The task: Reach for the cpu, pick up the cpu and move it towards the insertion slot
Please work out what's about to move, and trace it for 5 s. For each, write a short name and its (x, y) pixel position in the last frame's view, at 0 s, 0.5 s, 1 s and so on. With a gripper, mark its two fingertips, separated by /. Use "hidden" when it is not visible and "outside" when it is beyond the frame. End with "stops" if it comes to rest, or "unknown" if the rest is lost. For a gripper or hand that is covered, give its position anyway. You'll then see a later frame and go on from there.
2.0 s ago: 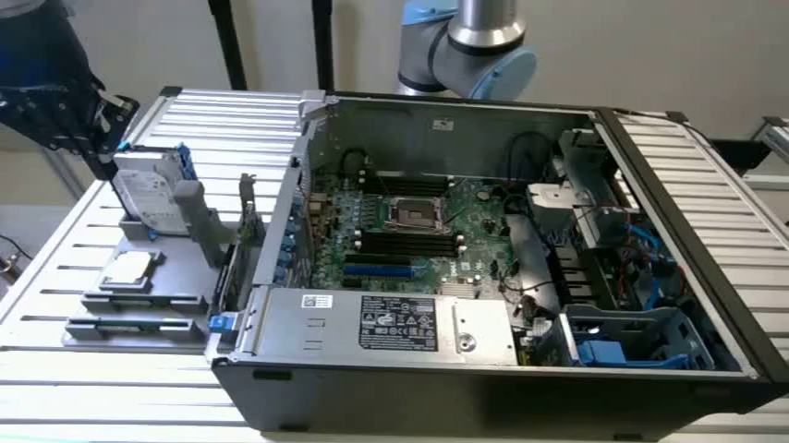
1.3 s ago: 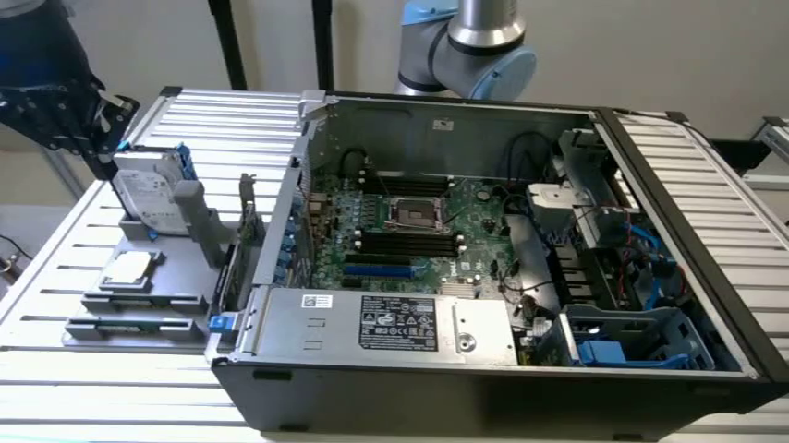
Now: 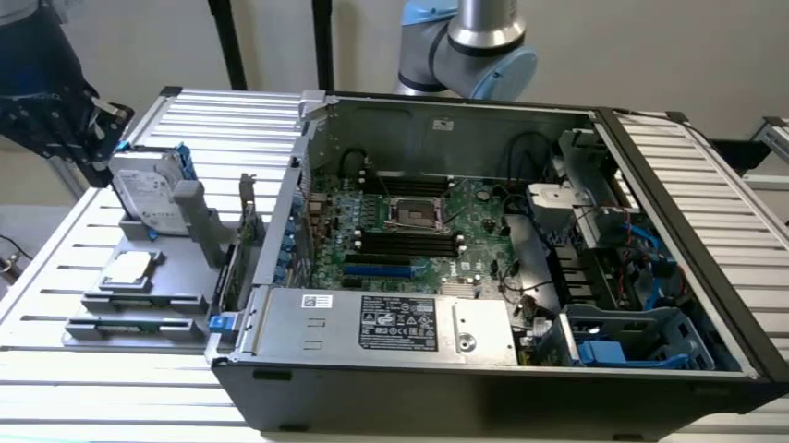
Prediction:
gripper: (103, 184)/(102, 184) (95, 188)/(95, 188) (82, 190)/(81, 190) (79, 189)/(79, 189) (85, 188)/(75, 188) (96, 189)/(66, 188) (106, 192)/(60, 192) (113, 196)/(62, 196) (117, 201)/(67, 201) (120, 206)/(71, 206) (124, 212)/(76, 211)

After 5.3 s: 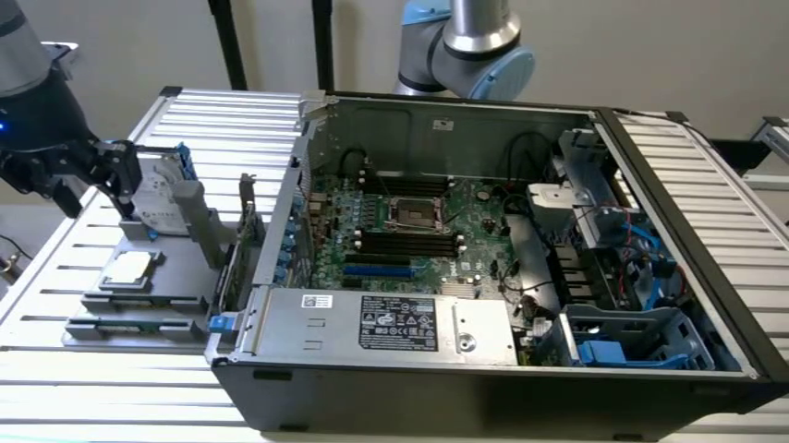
gripper: (126, 215)/(79, 215) (131, 221)/(84, 221) (132, 231)/(85, 231) (133, 240)/(86, 240) (135, 245)/(89, 245) (137, 250)/(91, 250) (137, 254)/(92, 255) (140, 256)/(96, 258) (144, 257)/(100, 258) stops

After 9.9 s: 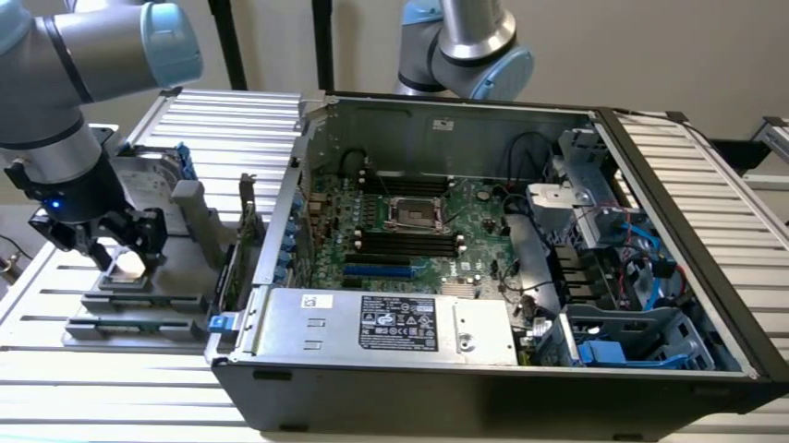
square silver CPU chip: (128, 268) (128, 268) (128, 268) (128, 268) (128, 268) (128, 268) (128, 268) (129, 268) (129, 268) (125, 261) (117, 248)
gripper: (150, 268)/(108, 267) (148, 269)/(112, 268) (147, 269)/(114, 268) (147, 269)/(114, 268) (150, 268)/(111, 268) (151, 268)/(111, 268) (151, 268)/(112, 268) (149, 269)/(115, 269) (149, 269)/(115, 268) (143, 260)/(108, 259) (136, 249)/(101, 248)

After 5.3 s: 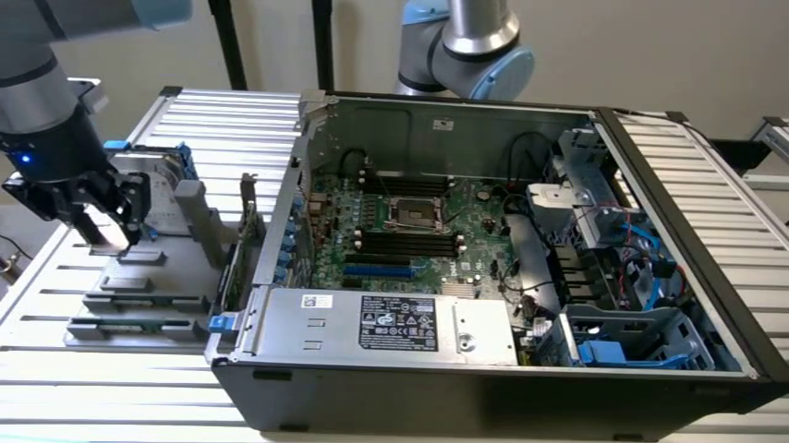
square silver CPU chip: (112, 240) (104, 231) (102, 216) (102, 201) (104, 187) (114, 175) (125, 164) (142, 157) (162, 152) (183, 148) (205, 146)
gripper: (133, 242)/(97, 241) (128, 230)/(90, 229) (124, 217)/(85, 216) (122, 204)/(82, 203) (127, 189)/(85, 188) (134, 174)/(91, 172) (148, 164)/(103, 162) (166, 158)/(121, 157) (185, 153)/(140, 151) (205, 148)/(160, 147) (226, 146)/(181, 145)

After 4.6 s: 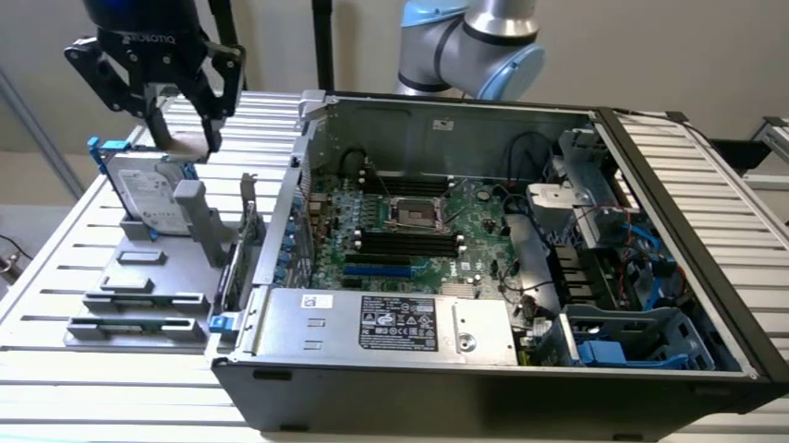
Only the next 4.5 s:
square silver CPU chip: (187, 148) (210, 145) (232, 143) (254, 142) (276, 140) (300, 138) (320, 136) (337, 132) (352, 128) (367, 124)
gripper: (209, 148)/(164, 147) (231, 146)/(186, 144) (253, 144)/(208, 142) (275, 142)/(230, 140) (297, 141)/(253, 140) (320, 140)/(276, 139) (340, 139)/(297, 137) (357, 135)/(314, 133) (371, 130)/(329, 129) (385, 126)/(344, 124)

